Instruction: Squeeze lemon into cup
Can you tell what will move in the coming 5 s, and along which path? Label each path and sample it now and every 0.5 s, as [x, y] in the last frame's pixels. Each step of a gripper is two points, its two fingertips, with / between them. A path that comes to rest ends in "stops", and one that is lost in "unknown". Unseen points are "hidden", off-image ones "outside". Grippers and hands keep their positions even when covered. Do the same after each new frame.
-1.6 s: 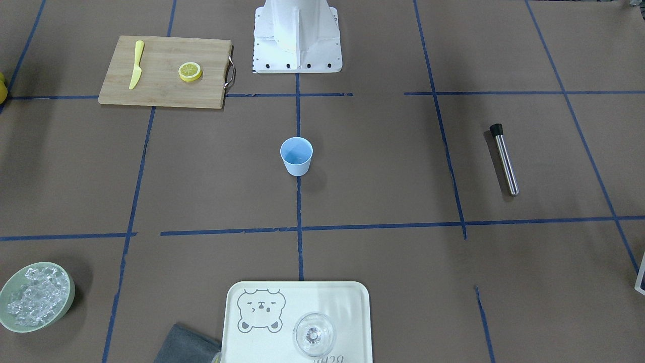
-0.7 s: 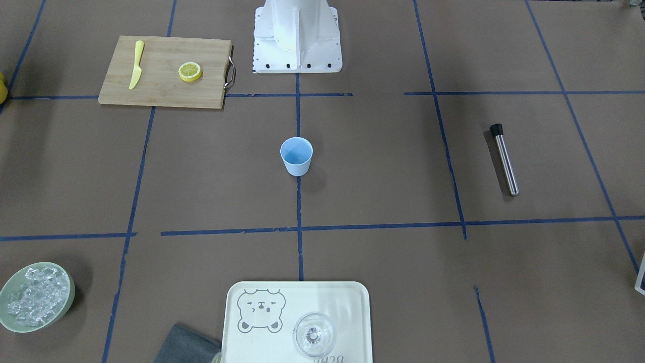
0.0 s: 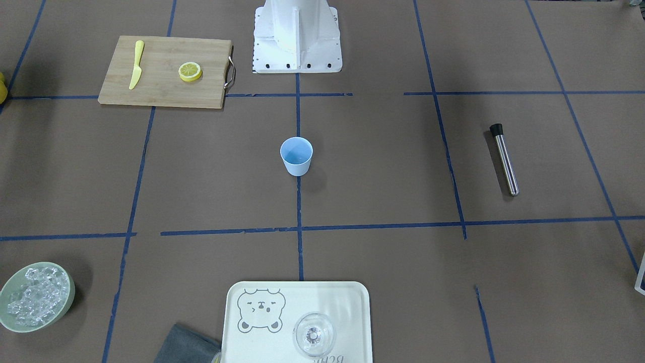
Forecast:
robot's right gripper: outside outside [14, 125]/outside [121, 117]/[80, 134] [191, 85]/[156, 98] [215, 65]/[184, 75] [206, 64]/[175, 74] stops

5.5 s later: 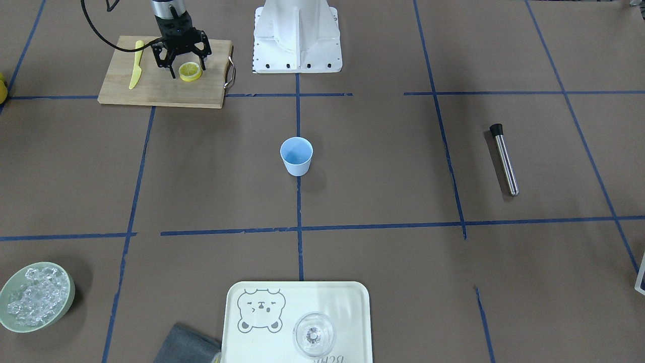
lemon slice: [190, 71] [188, 71] [188, 72] [197, 72] [206, 73] [222, 80] [251, 98] [281, 116] [300, 131] [300, 140] [298, 148]
robot's right gripper: [204, 69]/[176, 76] [202, 70]/[177, 77] [200, 72]/[180, 77] [203, 67]/[182, 73] [198, 76]/[189, 78] [229, 74]/[220, 76] [258, 80]/[247, 81] [286, 110]/[276, 111] [306, 137]/[296, 139] [304, 143]/[294, 144] [305, 142]/[292, 144]

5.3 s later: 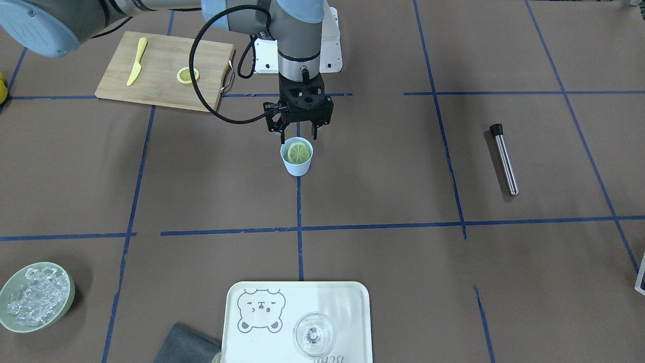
robot's left gripper: outside outside outside outside outside outside outside/[640, 138] [600, 163]/[563, 151] [555, 170]/[522, 162] [529, 182]/[500, 177] [529, 187]/[501, 183]
robot's right gripper: [312, 140]/[285, 143] [315, 134]/[277, 140] [248, 140]/[208, 155] [102, 151]/[54, 170] outside outside outside stops

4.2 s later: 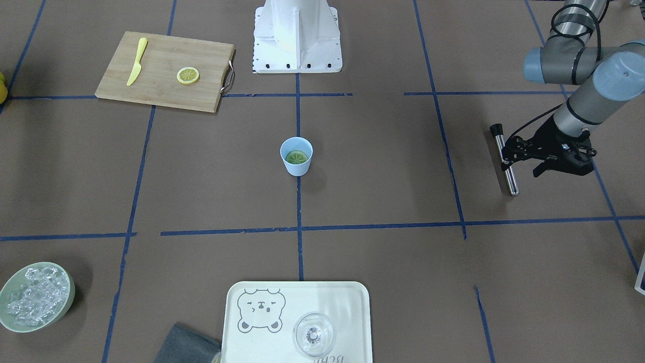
steel muddler with black tip: [504, 158] [504, 158] [504, 158] [504, 158] [503, 159] [499, 160] [481, 165] [460, 171] [417, 164] [336, 133] [307, 127]
robot's left gripper: [535, 175]/[504, 169] [530, 186]/[501, 182] [524, 187]/[503, 185] [519, 187]/[502, 185] [516, 186]/[500, 184] [508, 187]/[498, 185] [502, 191]/[492, 188] [489, 199]/[476, 192] [410, 185]/[397, 176] [319, 133]/[310, 121] [305, 109]/[298, 97]

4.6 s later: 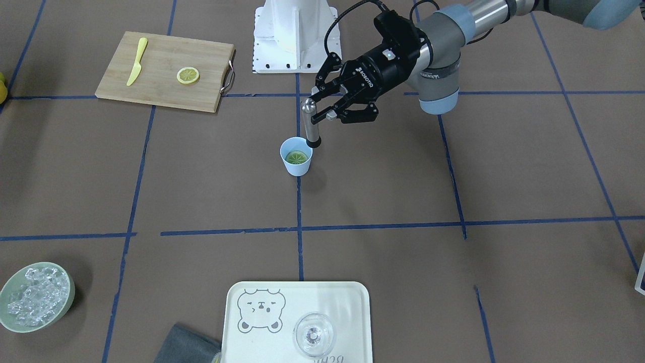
steel muddler with black tip: [311, 124] [306, 128] [300, 131] [295, 134] [293, 131] [292, 129] [298, 137] [312, 154] [344, 165] [389, 168] [441, 162]
robot's left gripper: [311, 121]/[302, 109] [302, 111]/[294, 99] [297, 123]/[289, 113] [294, 132]/[286, 121] [296, 141]/[288, 132] [292, 130]/[284, 120] [297, 119]/[288, 108] [313, 153]/[303, 142] [340, 174]/[329, 165] [394, 183]/[381, 177] [448, 184]/[436, 180]

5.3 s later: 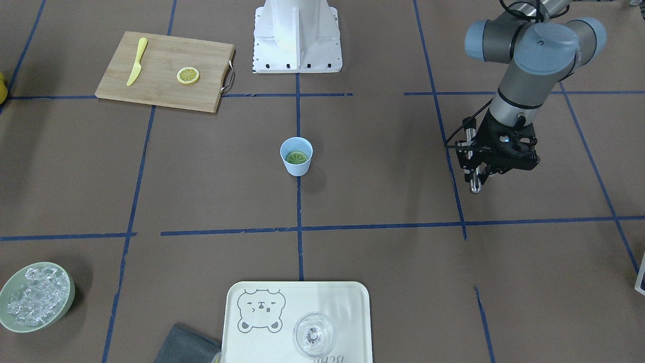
steel muddler with black tip: [473, 155] [486, 158] [498, 160] [499, 159] [496, 157] stops
robot's left gripper: [478, 183]/[466, 181] [495, 185]/[484, 186] [513, 187]/[502, 188] [517, 184]/[506, 185] [509, 182]/[499, 184] [511, 181]/[489, 184] [525, 181]/[488, 183] [633, 187]/[583, 184] outside outside outside

